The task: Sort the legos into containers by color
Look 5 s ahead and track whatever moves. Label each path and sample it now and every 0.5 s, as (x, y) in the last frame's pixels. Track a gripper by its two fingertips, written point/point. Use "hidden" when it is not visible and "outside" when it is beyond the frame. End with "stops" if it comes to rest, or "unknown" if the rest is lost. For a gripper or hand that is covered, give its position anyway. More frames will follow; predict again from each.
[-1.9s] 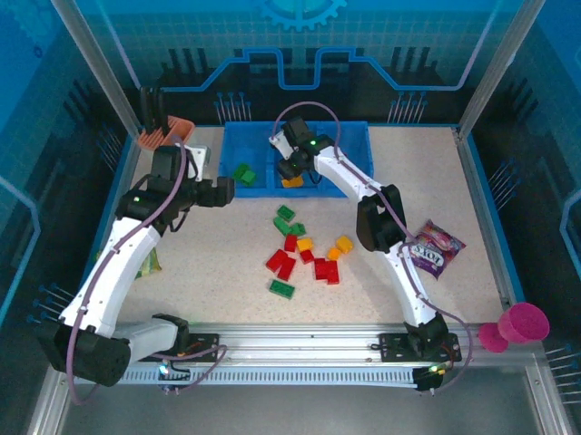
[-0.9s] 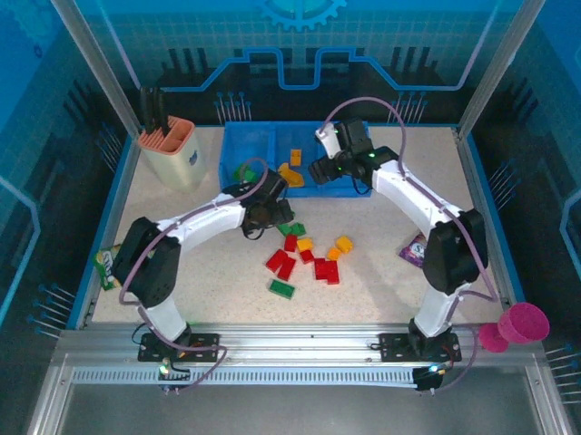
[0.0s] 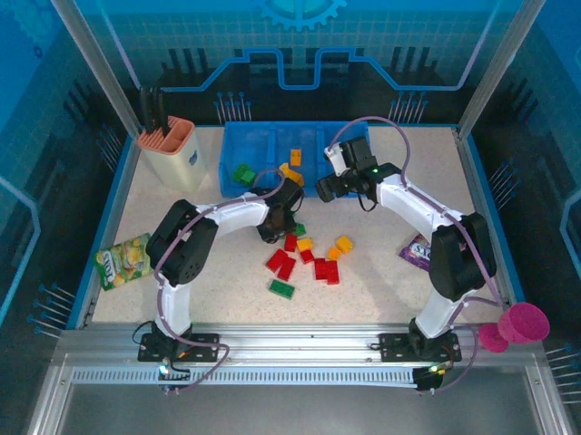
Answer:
robot's left gripper: (275, 236)/(285, 231) (265, 239)/(269, 238) (235, 179)/(241, 178) (244, 160)/(249, 158) (248, 163)/(254, 161) (240, 157)/(253, 153) (250, 181)/(265, 176) (270, 208)/(286, 203) (278, 219)/(295, 213) stops
robot's right gripper: (323, 188)/(348, 175) (327, 200)/(351, 186) (334, 214)/(359, 198) (340, 218)/(365, 202) (341, 221)/(367, 203) (334, 227)/(358, 208) (329, 214)/(354, 194) (329, 212)/(354, 193) stops

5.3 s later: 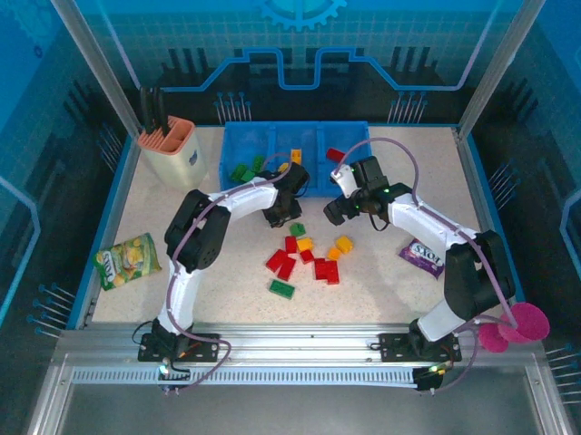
robot's left gripper: (277, 222)/(289, 217) (274, 225)/(283, 222) (256, 203)/(266, 201) (241, 155)/(250, 152) (240, 158)/(250, 155) (238, 161)/(253, 157) (235, 141)/(251, 136) (208, 132)/(241, 124) (177, 148)/(215, 144) (167, 158)/(207, 159) (166, 168)/(206, 172)
robot's right gripper: (331, 211)/(355, 193) (331, 211)/(355, 194) (330, 215)/(354, 199) (314, 231)/(337, 213) (305, 243)/(326, 224) (302, 252)/(324, 232) (294, 227)/(318, 213) (294, 233)/(317, 223) (294, 230)/(312, 222) (300, 228)/(311, 223) (265, 189)/(274, 181)

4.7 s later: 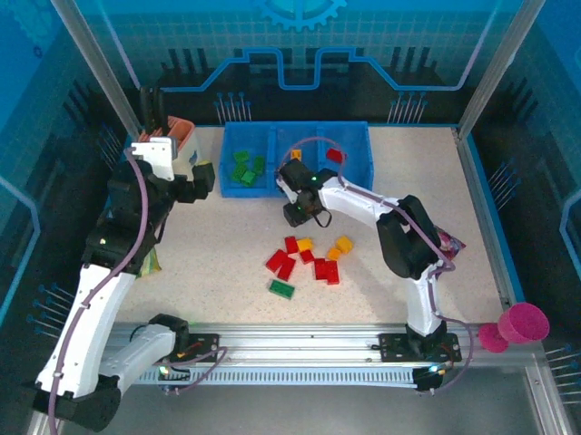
robot's left gripper: (164, 160)/(205, 163) (166, 169)/(206, 173) (170, 171)/(210, 175) (170, 166)/(210, 171) (171, 164)/(210, 168) (173, 163)/(212, 167) (176, 166)/(215, 170) stops
robot's right gripper: (294, 220)/(304, 214) (245, 176)/(252, 167) (239, 178)/(244, 168) (241, 185)/(254, 157) (300, 164)/(339, 147) (346, 254)/(380, 248) (335, 284)/(367, 279) (320, 281)/(349, 273) (325, 282)/(342, 276) (354, 274)/(363, 271) (356, 185)/(365, 183)

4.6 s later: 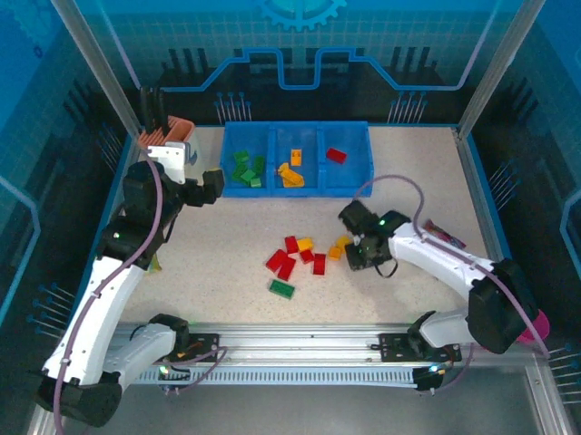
robot's left gripper: (177, 166)/(216, 170) (178, 166)/(216, 170) (179, 167)/(217, 171) (180, 167)/(217, 171) (174, 166)/(212, 170) (169, 169)/(207, 173) (169, 171)/(208, 174) (172, 171)/(210, 174) (175, 171)/(212, 174) (185, 189)/(218, 183) (235, 249)/(262, 235)
robot's right gripper: (356, 262)/(366, 260) (351, 174)/(360, 172) (339, 162)/(347, 159) (338, 165)/(350, 162) (332, 178)/(348, 174) (312, 264)/(331, 261) (313, 271)/(332, 269) (319, 269)/(327, 268) (346, 204)/(355, 203) (343, 168)/(350, 166) (339, 173)/(350, 170)

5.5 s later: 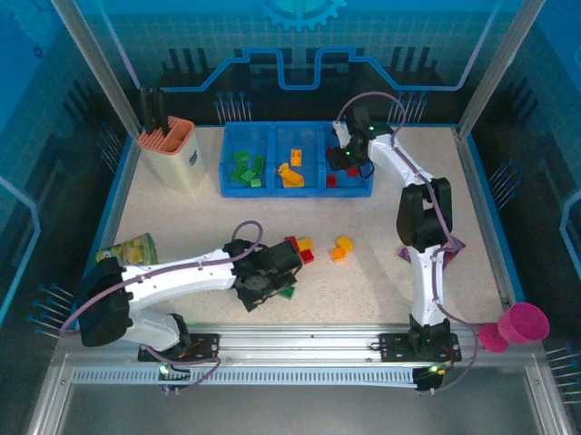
long green lego brick: (281, 289) hidden hidden hidden hidden (255, 222) (248, 178) (246, 161) stops
yellow square lego brick: (344, 244) (344, 244) (344, 244) (344, 244) (344, 244) (344, 244) (344, 244) (344, 244) (345, 245) (345, 245) (346, 230)
robot's left gripper: (258, 299)/(284, 283) (273, 298)/(294, 281) (277, 299)/(293, 282) (274, 299)/(288, 286) (267, 289)/(274, 282) (233, 192)/(241, 185) (236, 153)/(243, 148) (241, 164)/(248, 160) (239, 164)/(252, 156) (235, 149)/(251, 140) (228, 139)/(246, 128)
robot's right gripper: (333, 166)/(346, 162) (334, 163)/(347, 161) (334, 159)/(346, 158) (332, 160)/(344, 159) (333, 162)/(345, 160) (322, 186)/(335, 182) (320, 218)/(334, 214) (331, 227)/(347, 221) (338, 236)/(354, 229) (338, 245)/(353, 239) (346, 243)/(354, 240)

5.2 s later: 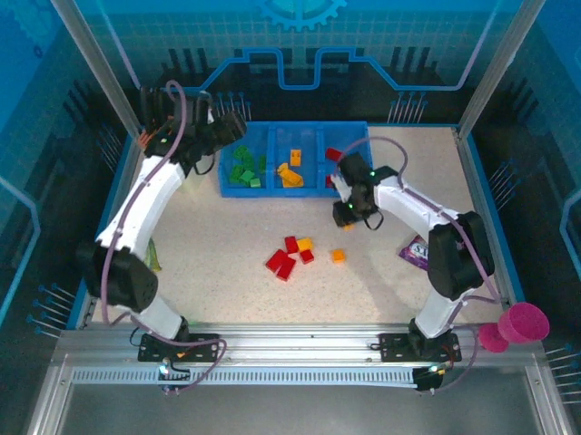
yellow square lego brick: (347, 222) hidden hidden (307, 172) (307, 167) stops
small yellow-orange lego brick: (338, 256) (338, 256) (338, 256) (338, 256) (338, 256) (338, 256) (338, 256) (338, 256) hidden hidden (296, 169)
robot's left gripper: (217, 136)/(238, 125) (189, 163)/(221, 158) (190, 176)/(223, 174) (193, 177)/(226, 175) (195, 177)/(228, 176) (203, 183)/(235, 181) (200, 187)/(232, 185) stops
robot's right gripper: (341, 222)/(349, 219) (303, 153)/(311, 149) (295, 167)/(301, 161) (297, 170)/(304, 160) (304, 176)/(314, 167) (337, 246)/(355, 242) (330, 251)/(349, 249) (334, 255)/(342, 254) (303, 175)/(311, 171) (293, 157)/(301, 151) (294, 161)/(308, 152)

